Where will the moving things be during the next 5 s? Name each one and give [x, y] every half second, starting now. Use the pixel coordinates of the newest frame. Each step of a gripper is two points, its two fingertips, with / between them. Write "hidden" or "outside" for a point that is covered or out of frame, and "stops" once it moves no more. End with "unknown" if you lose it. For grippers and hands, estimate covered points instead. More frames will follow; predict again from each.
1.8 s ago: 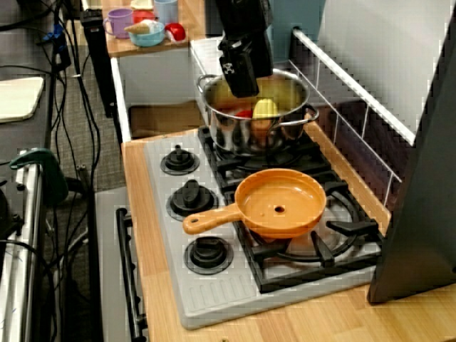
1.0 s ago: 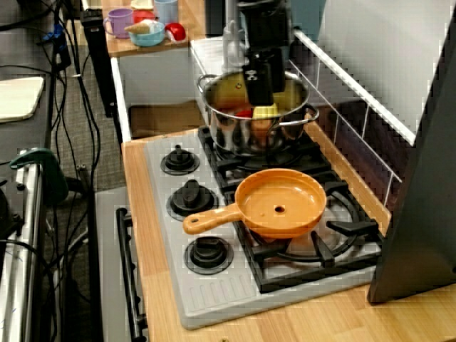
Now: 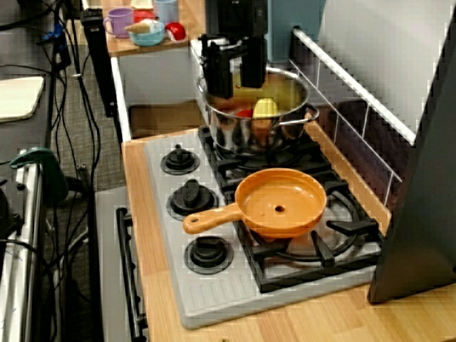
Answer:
black robot gripper: [222, 97]/[252, 86] [235, 95]/[265, 81] [249, 94]/[277, 76] [258, 90]/[285, 70] [252, 83]/[278, 64] [250, 75]/[277, 58] [244, 57]/[273, 43] [235, 66]/[263, 50] [227, 72]/[253, 53] [231, 79]/[255, 59] [234, 90]/[257, 70]

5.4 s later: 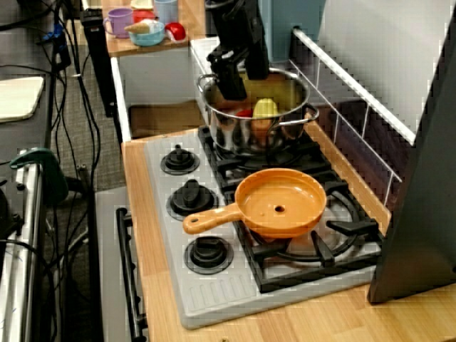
steel pot: [256, 112] [257, 112] [261, 110] [268, 106] [268, 106] [269, 105] [263, 106] [258, 106] stops
yellow corn cob: [265, 115] [266, 115] [269, 115] [276, 111] [279, 109] [280, 108] [275, 109] [270, 109] stops
red chili pepper: [244, 118] [244, 118] hidden hidden [256, 115] [256, 115] [250, 115] [245, 116] [247, 117] hidden hidden
black robot gripper: [235, 99]/[259, 78] [234, 119]/[258, 100] [243, 120]/[265, 100] [250, 115]/[267, 99] [240, 112]/[260, 96] [233, 102]/[254, 88] [230, 108]/[251, 95] [228, 118]/[248, 106] [232, 118]/[246, 108] [234, 102]/[242, 94] [235, 74]/[244, 68]

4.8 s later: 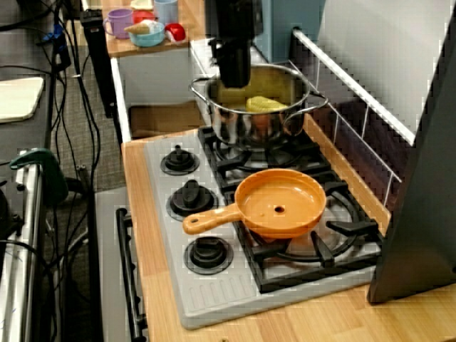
yellow corn cob: [269, 110] [269, 110] [269, 110] [269, 110] [269, 110] [269, 110] [269, 110] [269, 110] [269, 109] [261, 108] [249, 105]
black robot gripper: [234, 87]/[242, 81] [235, 76]/[247, 69] [238, 81]/[253, 72] [242, 91]/[261, 79] [246, 101]/[269, 85] [252, 105]/[276, 88] [261, 109]/[284, 91] [265, 114]/[288, 98] [264, 115]/[289, 100] [257, 114]/[279, 99] [246, 112]/[264, 99]

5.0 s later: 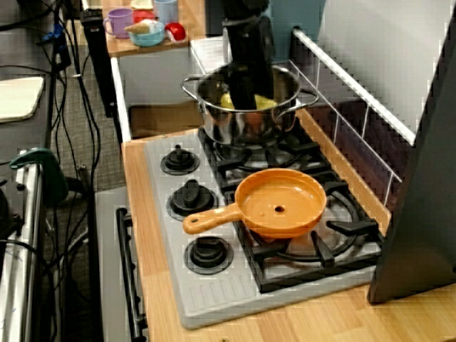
yellow corn cob: [249, 105] [243, 78] [235, 64] [236, 50] [241, 70] [246, 106] [251, 143] [263, 173] [268, 190] [264, 189] [262, 189]
black robot gripper: [246, 112]/[264, 99] [236, 81]/[255, 68] [228, 66]/[247, 53] [229, 53]/[246, 38] [232, 74]/[252, 57] [235, 112]/[261, 93] [239, 150]/[265, 131] [252, 181]/[277, 161] [254, 203]/[283, 178] [239, 193]/[271, 169] [230, 153]/[259, 133]

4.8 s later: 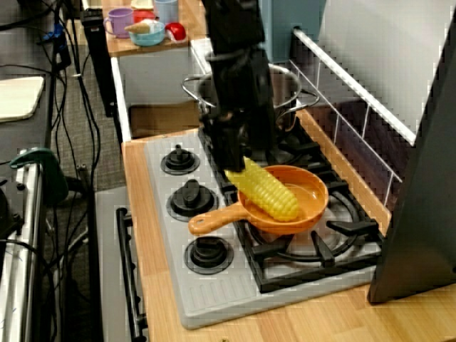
steel pot: [249, 105] [249, 105] [249, 105] [249, 105] [249, 105] [249, 105] [249, 105] [248, 104] [238, 106] [234, 107] [234, 107]
red chili pepper: hidden hidden hidden hidden hidden hidden hidden hidden hidden [239, 114] [241, 94]
black robot gripper: [233, 170]/[263, 150] [226, 128]/[253, 108] [219, 85]/[243, 67] [227, 63]/[247, 46] [232, 66]/[249, 46] [230, 81]/[245, 59] [233, 100]/[248, 80] [239, 117]/[253, 98] [241, 122]/[256, 106] [237, 120]/[253, 107] [240, 100]/[253, 85]

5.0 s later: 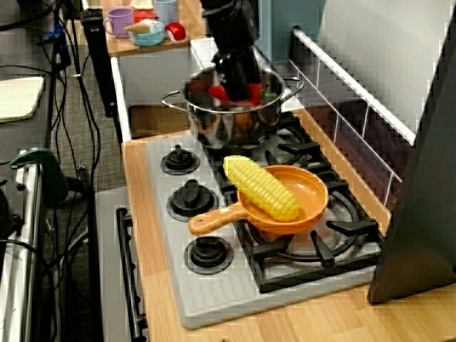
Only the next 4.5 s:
yellow corn cob: [261, 188] [261, 188] [261, 188] [261, 188] [261, 188] [261, 188] [258, 189] [249, 191] [237, 194] [232, 194]
red chili pepper: [241, 94] [238, 78] [241, 73] [253, 83] [265, 101] [276, 130] [283, 159] [287, 180] [280, 187] [276, 188]
orange frying pan: [276, 202] [276, 202] [276, 202] [276, 202] [276, 202] [276, 203] [274, 203] [265, 205] [254, 206] [248, 206]
black robot gripper: [240, 100]/[253, 85] [236, 84]/[250, 69] [238, 79]/[253, 63] [249, 90]/[264, 74] [260, 108]/[277, 91] [269, 137]/[289, 119] [274, 169]/[296, 150] [278, 192]/[301, 170] [274, 203]/[300, 176] [269, 205]/[297, 177]

